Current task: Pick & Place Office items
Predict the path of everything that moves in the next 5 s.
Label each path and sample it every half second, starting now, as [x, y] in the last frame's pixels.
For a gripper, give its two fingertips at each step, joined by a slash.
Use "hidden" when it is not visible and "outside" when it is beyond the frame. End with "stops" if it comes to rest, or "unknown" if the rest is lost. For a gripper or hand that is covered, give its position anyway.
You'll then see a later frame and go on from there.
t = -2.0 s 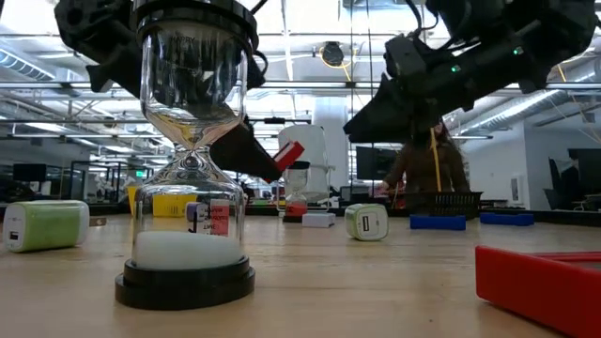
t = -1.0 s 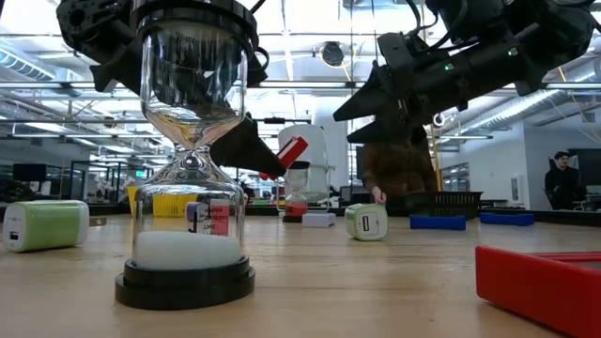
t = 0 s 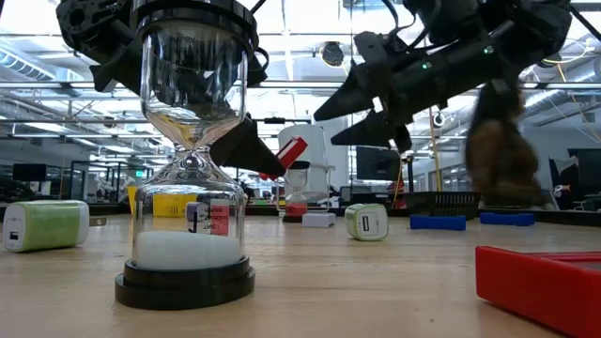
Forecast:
red digital timer: [284, 159] [284, 160] [284, 165] [285, 170] [305, 163] [362, 148] [416, 152] [428, 178] [427, 192] hidden hidden
robot's left gripper: [278, 163]/[282, 170] [278, 164]/[282, 170] [278, 163]/[282, 170] [274, 157]/[282, 166] [246, 129]/[250, 130] [218, 139]/[215, 139] stops
robot's right gripper: [315, 115]/[331, 139] [280, 136]/[300, 157] [285, 147]/[294, 158] [287, 149]/[292, 154] [291, 154]/[295, 158] [362, 124]/[366, 125] [413, 144]/[418, 144] [422, 177]/[425, 177] [415, 186]/[418, 187] [415, 186]/[419, 186] [428, 168]/[429, 168]

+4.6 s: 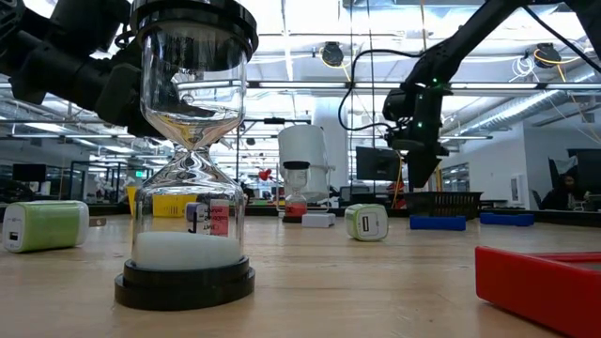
robot's left gripper: [219, 137]/[215, 135] [218, 140]/[215, 137] [217, 139]/[216, 139] [217, 139]/[216, 138] [217, 143]/[216, 142] [236, 170]/[231, 167] [242, 198]/[242, 204] [247, 217]/[247, 222] [202, 135]/[208, 137] [166, 164]/[172, 167] [173, 190]/[178, 193]
robot's right gripper: [417, 186]/[421, 186] [421, 158]/[421, 158] [380, 117]/[380, 117] [375, 68]/[375, 69] [368, 82]/[368, 82] [352, 84]/[352, 84] stops

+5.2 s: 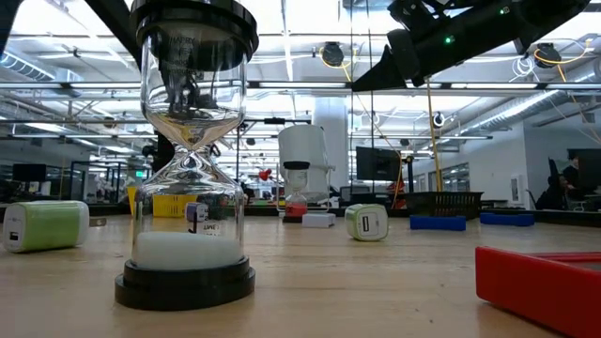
robot's left gripper: [168, 197]/[174, 202] [167, 199]/[174, 205] [173, 181]/[179, 187] [225, 165]/[225, 165] [215, 141]/[215, 140] [215, 142]/[215, 141] [216, 146]/[215, 145] [230, 133]/[230, 133] [232, 121]/[232, 121] [231, 129]/[230, 129] [230, 130]/[230, 130]
robot's right gripper: [353, 86]/[353, 86] [353, 86]/[353, 86] [353, 86]/[353, 86] [353, 90]/[354, 90] [390, 147]/[391, 147] [431, 180]/[433, 181] [386, 154]/[393, 157] [370, 142]/[374, 146] [364, 129]/[365, 130] [350, 106]/[351, 107] [366, 133]/[366, 133]

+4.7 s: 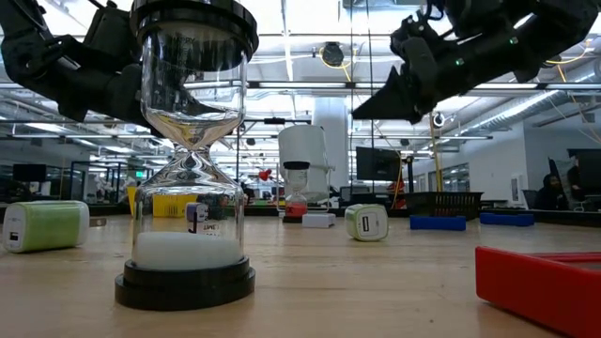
blue digital timer: [438, 223] [438, 223] [438, 223] [438, 223] [438, 220] [444, 215] [443, 215] [426, 210] [415, 208] [415, 207] [415, 215]
robot's left gripper: [230, 129]/[230, 129] [227, 137]/[227, 137] [226, 145]/[226, 145] [227, 145]/[225, 144] [229, 142]/[227, 141] stops
robot's right gripper: [354, 115]/[354, 115] [378, 136]/[378, 136] [402, 145]/[406, 146] [408, 162]/[416, 160] [418, 204]/[418, 199] [439, 229]/[437, 224] [443, 226]/[441, 224] [424, 213]/[425, 212] [405, 208]/[406, 209] [399, 203]/[400, 206] [413, 212]/[416, 214]

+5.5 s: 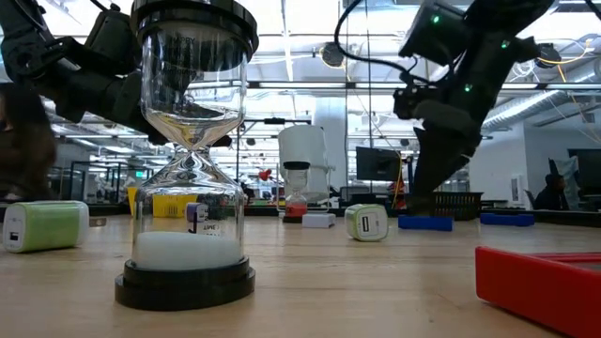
blue digital timer: [425, 223] [425, 223] [425, 223] [425, 223] [422, 206] [420, 175] [425, 160] [425, 183] hidden hidden hidden
robot's right gripper: [415, 189]/[424, 192] [428, 218]/[435, 215] [430, 219]/[436, 218] [432, 227]/[439, 225] [439, 229]/[443, 228] [433, 159]/[442, 160] [421, 161]/[433, 163] [415, 186]/[429, 188] [416, 199]/[431, 201] [413, 199]/[433, 201] [416, 167]/[429, 168]

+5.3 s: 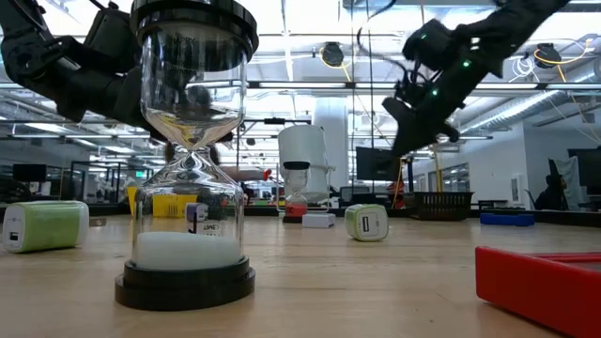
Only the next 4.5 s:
robot's left gripper: [231, 135]/[229, 134] [235, 130]/[233, 128] [200, 135]/[196, 135] [150, 155]/[149, 155] [131, 123]/[122, 119] [61, 156]/[52, 162] [68, 172]/[65, 178] [60, 187]/[62, 189] [44, 211]/[45, 217] [74, 211]/[75, 214]
robot's right gripper: [389, 152]/[391, 153] [362, 107]/[363, 107] stops

